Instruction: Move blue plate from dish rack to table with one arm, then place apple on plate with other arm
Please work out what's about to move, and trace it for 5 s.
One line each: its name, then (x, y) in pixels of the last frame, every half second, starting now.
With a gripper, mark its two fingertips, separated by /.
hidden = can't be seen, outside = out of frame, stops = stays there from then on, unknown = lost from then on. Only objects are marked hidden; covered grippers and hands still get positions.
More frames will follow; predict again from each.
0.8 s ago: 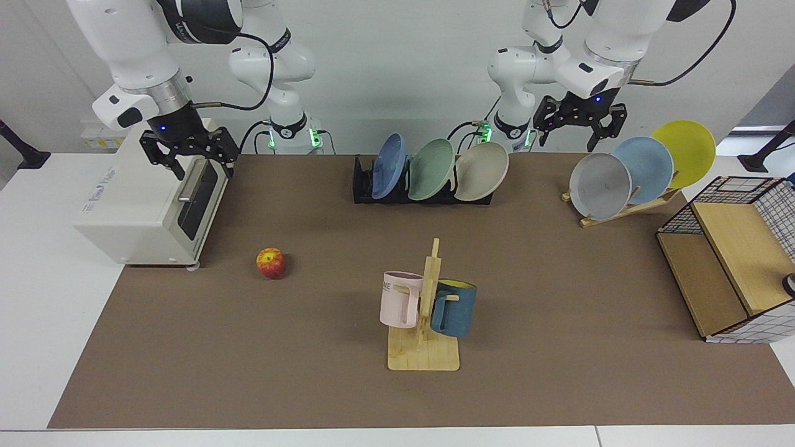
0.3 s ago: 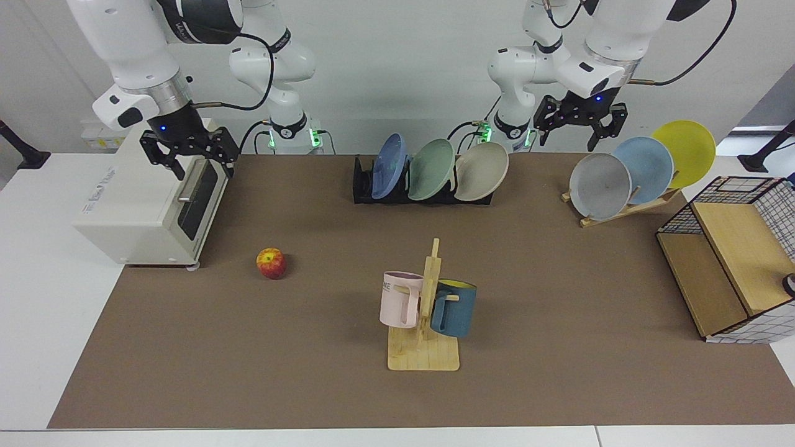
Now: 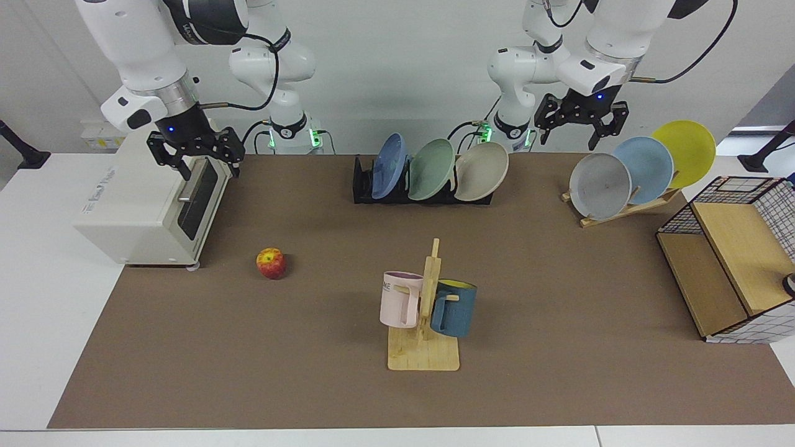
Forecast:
blue plate: (389, 165) (389, 165) (389, 165) (389, 165) (389, 165) (389, 165) (390, 161) (402, 163) (418, 183) (423, 208) (426, 229)
robot's left gripper: (544, 143)/(589, 147) (537, 140)/(582, 145) (480, 122)/(520, 131) (421, 126)/(458, 134) (385, 138)/(417, 144) (390, 153)/(410, 155) (403, 152)/(406, 152) (415, 147)/(418, 147) (440, 175)/(443, 175) (453, 201)/(456, 203) (455, 237)/(458, 238)
robot's right gripper: (192, 180)/(237, 177) (203, 188)/(248, 184) (222, 229)/(264, 225) (237, 260)/(276, 256) (249, 275)/(284, 271) (254, 274)/(288, 270) (261, 273)/(294, 269) (266, 273)/(290, 271) (265, 274)/(289, 272) (262, 275)/(287, 272) (257, 267)/(283, 264)

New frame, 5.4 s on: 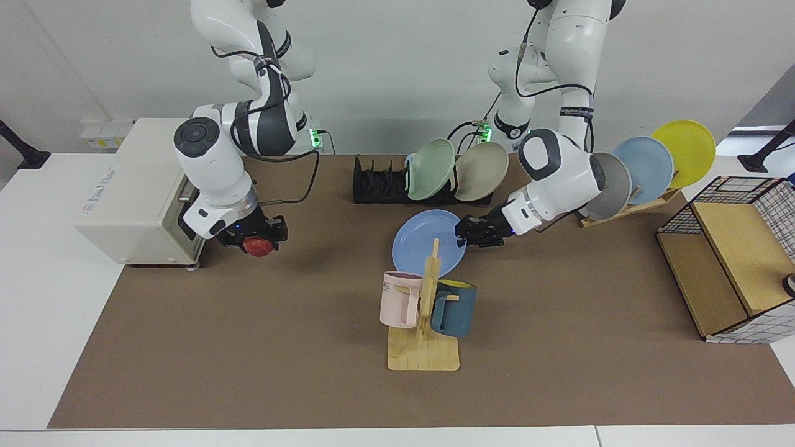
blue plate: (429, 245) (421, 250) (414, 252) stops
red apple: (257, 242) (255, 232) (257, 232) (275, 228) (349, 216) (399, 217) (408, 226) stops
robot's left gripper: (457, 246)/(459, 247) (447, 254)/(450, 256) (445, 244)/(464, 253) (494, 210)/(523, 220) (529, 166)/(572, 176) (537, 144)/(581, 153) (548, 144)/(592, 152) (554, 144)/(599, 151) (553, 145)/(599, 153) (558, 144)/(604, 152) (560, 144)/(606, 152)
robot's right gripper: (250, 252)/(278, 249) (248, 243)/(276, 240) (248, 243)/(276, 240) (259, 241)/(287, 239) (337, 223)/(363, 225) (391, 223)/(415, 225) (397, 235)/(420, 237) (396, 232)/(427, 236) (368, 236)/(405, 236) (251, 246)/(292, 243) (208, 194)/(253, 189)

